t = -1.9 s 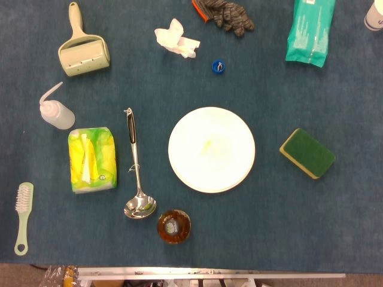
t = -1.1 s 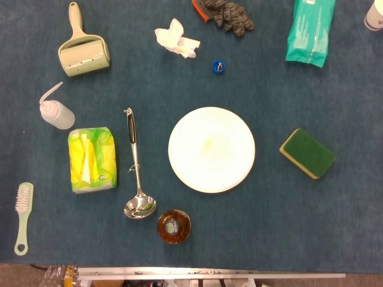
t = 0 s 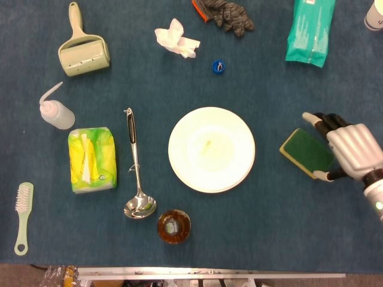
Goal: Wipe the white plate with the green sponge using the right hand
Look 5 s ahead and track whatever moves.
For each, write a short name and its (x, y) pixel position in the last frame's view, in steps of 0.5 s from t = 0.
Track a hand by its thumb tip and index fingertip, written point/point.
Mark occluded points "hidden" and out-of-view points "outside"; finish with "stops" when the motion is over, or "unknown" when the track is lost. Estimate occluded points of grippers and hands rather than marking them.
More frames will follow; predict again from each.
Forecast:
green and yellow sponge: (308, 153) (308, 153) (308, 153) (308, 154) (304, 151) (300, 145) (300, 143) (307, 143) stops
right robot hand: (315, 173)/(304, 115) (303, 174)/(290, 117) (302, 176)/(288, 120) (300, 175)/(286, 122) (295, 167)/(281, 122) (292, 159)/(274, 119) (295, 160)/(271, 122) (305, 160)/(278, 113) (315, 159)/(291, 109) (316, 161)/(298, 112) (318, 165)/(304, 120)

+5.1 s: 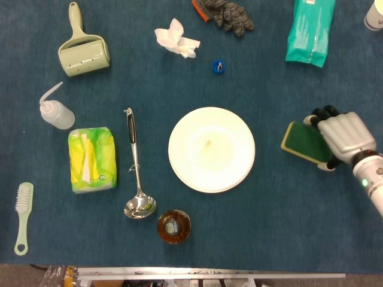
green and yellow sponge: (309, 143) (309, 143) (309, 143) (308, 146) (305, 140) (302, 133) (291, 132) (266, 134) (240, 139) (225, 142) (221, 141)
right robot hand: (319, 166)/(305, 121) (329, 166)/(318, 123) (322, 167)/(314, 124) (320, 166)/(311, 129) (317, 160)/(308, 122) (315, 152)/(303, 114) (308, 149)/(291, 113) (282, 150)/(257, 117) (257, 152)/(232, 121) (243, 153)/(216, 125) (240, 152)/(212, 124)

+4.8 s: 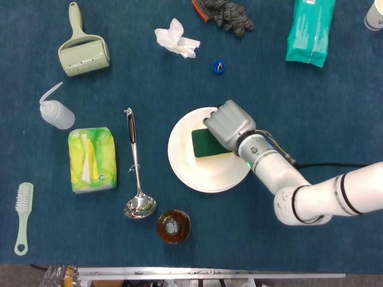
green and yellow sponge: (217, 142) (229, 141) (231, 141) (218, 144) (226, 133) (226, 130) (248, 133) (279, 139) (286, 139) (283, 137) (283, 137)
right robot hand: (235, 152)/(207, 124) (247, 151)/(219, 124) (249, 151)/(221, 125) (236, 154)/(208, 127) (244, 143)/(216, 115) (244, 141)/(216, 113) (265, 148)/(238, 116) (296, 155)/(274, 120) (308, 154)/(288, 109) (329, 146)/(314, 90) (357, 141)/(349, 81)

